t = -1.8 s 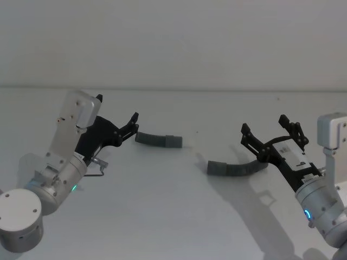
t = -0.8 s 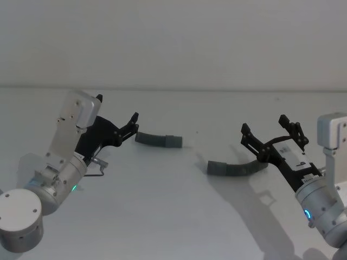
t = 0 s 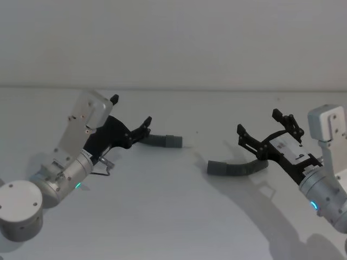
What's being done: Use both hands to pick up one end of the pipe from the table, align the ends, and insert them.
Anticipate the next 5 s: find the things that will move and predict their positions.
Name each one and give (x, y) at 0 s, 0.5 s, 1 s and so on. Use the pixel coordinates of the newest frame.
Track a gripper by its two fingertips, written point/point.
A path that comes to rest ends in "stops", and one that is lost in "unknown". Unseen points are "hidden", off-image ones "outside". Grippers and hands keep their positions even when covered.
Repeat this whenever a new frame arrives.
gray corrugated hose with white connector: (164, 141) (164, 141) (164, 141) (164, 141) (164, 141) (164, 141) (166, 143) (165, 148) stops
robot's left gripper: (118, 96)/(149, 118) (141, 102)/(166, 130) (154, 113)/(169, 147) (149, 124)/(155, 157) (142, 123)/(148, 155) (140, 125)/(148, 155) (146, 132)/(157, 159) (149, 127)/(161, 155) (150, 114)/(161, 143) (149, 120)/(159, 149) (148, 129)/(158, 153)
robot's right gripper: (240, 127)/(274, 112) (235, 139)/(262, 115) (234, 160)/(251, 129) (237, 168)/(247, 136) (235, 168)/(243, 137) (229, 168)/(237, 137) (226, 171)/(233, 140) (223, 171)/(231, 141) (221, 171)/(230, 141) stops

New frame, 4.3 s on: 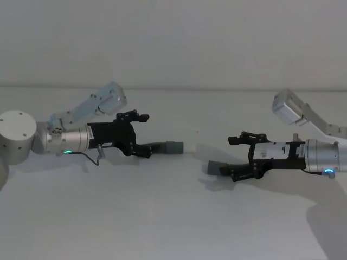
robot's left gripper: (149, 116)/(160, 146) (147, 126)/(157, 152) (152, 131)/(162, 155) (155, 133)/(165, 157) stops
robot's right gripper: (221, 170)/(229, 141) (221, 169)/(229, 140) (222, 169)/(230, 140) (222, 168)/(230, 139) (222, 167)/(230, 139) (222, 169)/(230, 140) (228, 179)/(231, 149) (232, 184)/(232, 154) (231, 182)/(230, 153) stops

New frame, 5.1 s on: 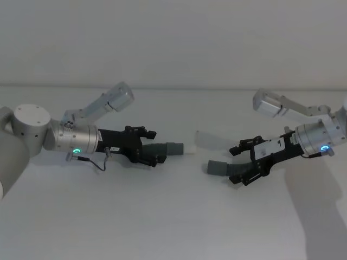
gray corrugated hose with white connector: (165, 149) (165, 149) (165, 149) (165, 149) (165, 149) (166, 149) (166, 148) (167, 147) (170, 141) (174, 135) (171, 135)
gray corrugated hose: (237, 168) (237, 168) (237, 168) (237, 168) (237, 167) (237, 167) (237, 167) (238, 166) (244, 161) (250, 156) (255, 147)
robot's left gripper: (157, 134)/(166, 158) (157, 134)/(166, 158) (157, 134)/(166, 158) (157, 134)/(166, 158) (159, 138)/(165, 154) (160, 142)/(163, 150) (160, 142)/(163, 150) (162, 140)/(165, 148) (172, 129)/(174, 138) (170, 127)/(171, 136) (167, 126)/(168, 136)
robot's right gripper: (231, 180)/(231, 153) (231, 181)/(231, 155) (231, 181)/(231, 157) (231, 175)/(231, 163) (231, 172)/(231, 165) (231, 172)/(231, 165) (231, 172)/(231, 165) (232, 172)/(232, 164) (233, 170)/(233, 163) (244, 161)/(244, 153) (249, 151)/(249, 143)

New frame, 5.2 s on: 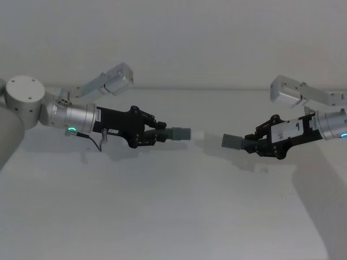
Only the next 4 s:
gray corrugated hose: (253, 144) (245, 140) (241, 137) (238, 137) (235, 138) (233, 138) (232, 138) (229, 136) (227, 135)
robot's right gripper: (246, 149)/(246, 140) (238, 145)/(238, 136) (234, 142)/(234, 134) (231, 142)/(231, 133) (229, 143)/(228, 135) (227, 143)/(227, 135) (226, 142)/(225, 134) (223, 141)/(223, 133) (221, 140)/(221, 132)

